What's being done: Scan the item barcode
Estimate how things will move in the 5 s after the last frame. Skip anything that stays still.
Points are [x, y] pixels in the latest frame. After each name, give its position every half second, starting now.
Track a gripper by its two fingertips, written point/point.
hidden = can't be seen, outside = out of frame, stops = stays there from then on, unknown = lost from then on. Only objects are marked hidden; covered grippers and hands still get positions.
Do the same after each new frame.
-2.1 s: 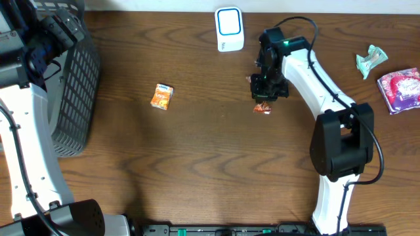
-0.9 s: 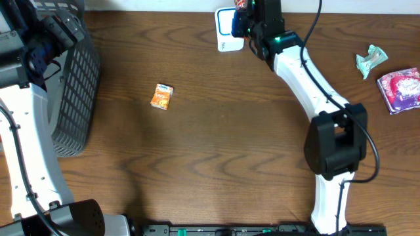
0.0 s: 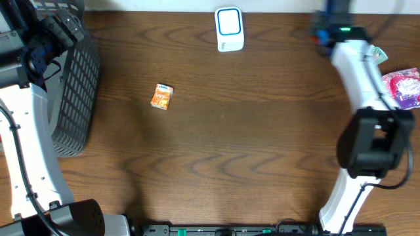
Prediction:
red candy bar: [317, 38] [369, 78] [374, 80] stops
small orange packet: [162, 96] [162, 96] [162, 96] [162, 96] hidden hidden hidden hidden [198, 96] [208, 100] [226, 104]
robot's right gripper: [336, 27]/[336, 27] [373, 52]/[387, 60] [317, 21]/[328, 27] [188, 59]/[200, 57] [152, 97]/[164, 91] [177, 100]/[188, 94] [174, 85]/[187, 80] [181, 97]/[189, 94] [186, 90]/[186, 90] [207, 101]/[207, 101] [253, 96]/[259, 99]

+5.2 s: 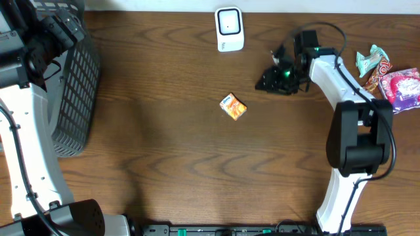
small orange packet: [233, 106] [233, 106] [230, 103] [227, 76] [243, 53] [237, 39] [229, 22] hidden hidden hidden [372, 73]
robot's right gripper: [255, 86]/[267, 88] [235, 101]/[247, 101] [234, 110]/[236, 110] [236, 71]/[236, 71] [245, 57]/[245, 57] [234, 40]/[234, 40] [246, 8]/[246, 8] [241, 16]/[241, 16] [340, 19]/[340, 19] [388, 53]/[405, 58] [380, 55]/[416, 72]

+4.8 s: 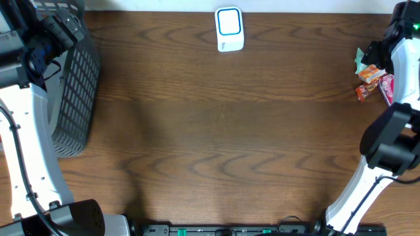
robot's right gripper: [376, 62]/[409, 74] [366, 58]/[410, 78] [307, 131]/[347, 139] [305, 138]/[345, 146] [299, 123]/[336, 125] [290, 129]/[326, 122] [290, 134]/[325, 128] [300, 133]/[337, 129] [301, 134]/[337, 132] stops

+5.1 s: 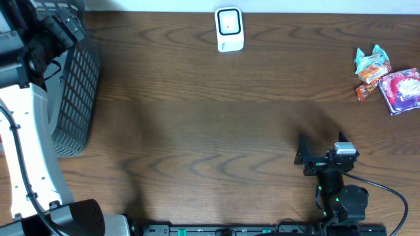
robot's left gripper: [44, 38]/[76, 19] [44, 38]/[76, 19] [47, 52]/[79, 33] [64, 88]/[104, 79] [71, 119]/[112, 114] [82, 126]/[121, 123] [97, 126]/[135, 126] [101, 126]/[140, 127] [110, 131]/[146, 134] stops

